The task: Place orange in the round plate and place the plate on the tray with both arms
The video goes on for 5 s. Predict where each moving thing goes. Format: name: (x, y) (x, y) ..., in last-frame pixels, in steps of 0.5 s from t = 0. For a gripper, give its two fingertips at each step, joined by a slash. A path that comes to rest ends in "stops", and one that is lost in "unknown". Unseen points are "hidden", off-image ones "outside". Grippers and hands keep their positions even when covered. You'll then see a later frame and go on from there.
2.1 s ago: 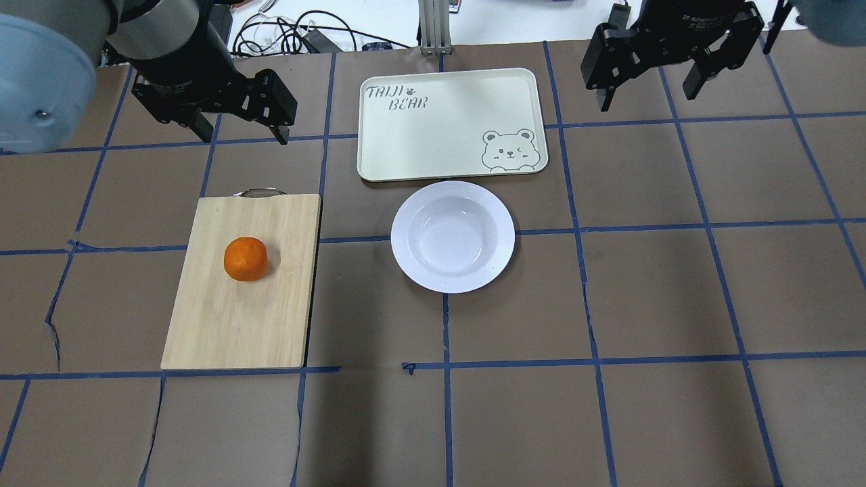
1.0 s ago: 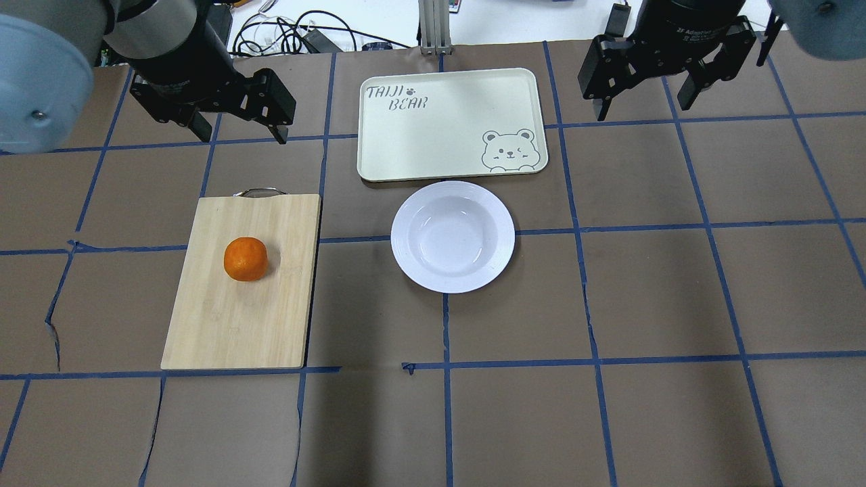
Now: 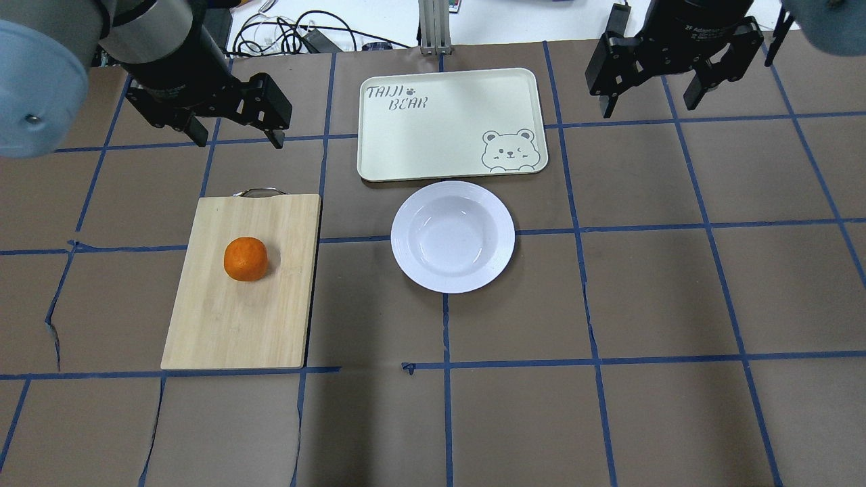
orange: (246, 258) (246, 258) (246, 258) (247, 257) (249, 253) (250, 249) (335, 235) (419, 222) (452, 241) stops
robot's left gripper: (207, 140)/(277, 141) (180, 158)/(250, 156) (168, 221)/(228, 213) (203, 250)/(253, 246) (219, 257)/(263, 255) (234, 247)/(271, 244) (305, 235)/(341, 224) (399, 228)/(432, 209) (428, 241)/(466, 219) (395, 212)/(440, 190) (314, 181)/(371, 167)

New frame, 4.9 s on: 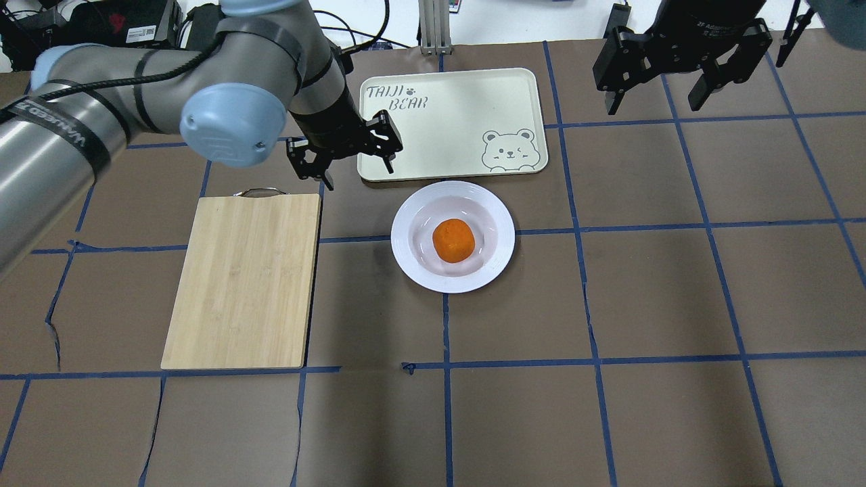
orange: (453, 241) (457, 240) (457, 239) (457, 239) (457, 239) (457, 239) (456, 240) (452, 240) (449, 241) (434, 242) (420, 230)
robot's left gripper: (336, 185)/(389, 169) (264, 171)/(330, 164) (241, 177)/(312, 173) (239, 175)/(309, 171) stops
robot's right gripper: (613, 108)/(689, 105) (613, 107)/(689, 103) (589, 108)/(660, 110) (536, 140)/(595, 151) (525, 152)/(575, 164) (511, 187)/(547, 205) (496, 210)/(525, 226) (490, 221)/(517, 236) (475, 225)/(501, 239) (476, 231)/(492, 240) (482, 233)/(485, 234)

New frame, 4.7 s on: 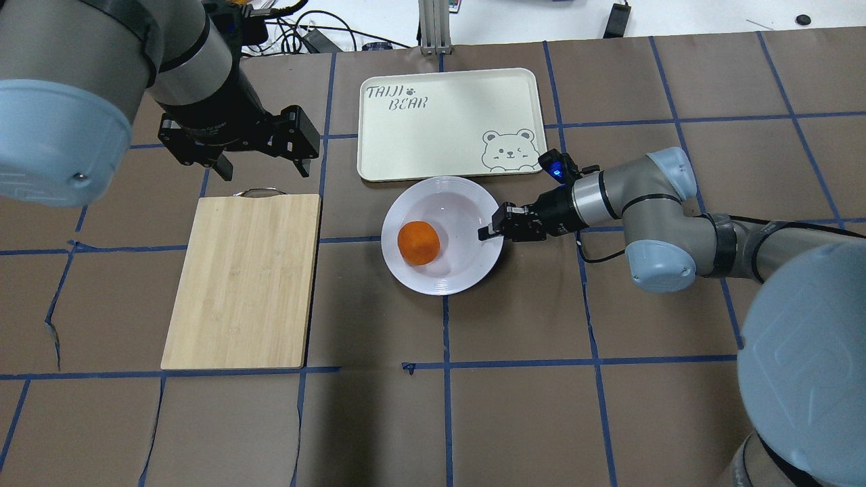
orange: (418, 243) (422, 218) (427, 193) (432, 150) (437, 116) (438, 120) (440, 128) stops
round white plate: (442, 235) (446, 210) (450, 186) (455, 145) (459, 112) (459, 115) (460, 122) stops
robot's right gripper: (481, 234)/(485, 236) (484, 228)/(487, 230) (487, 207)/(490, 209) (496, 136)/(498, 139) (494, 116)/(497, 119) (493, 122)/(495, 124) (493, 123)/(498, 129) (508, 117)/(527, 132) (556, 106)/(588, 117) (579, 109)/(624, 111) (600, 117)/(655, 116)

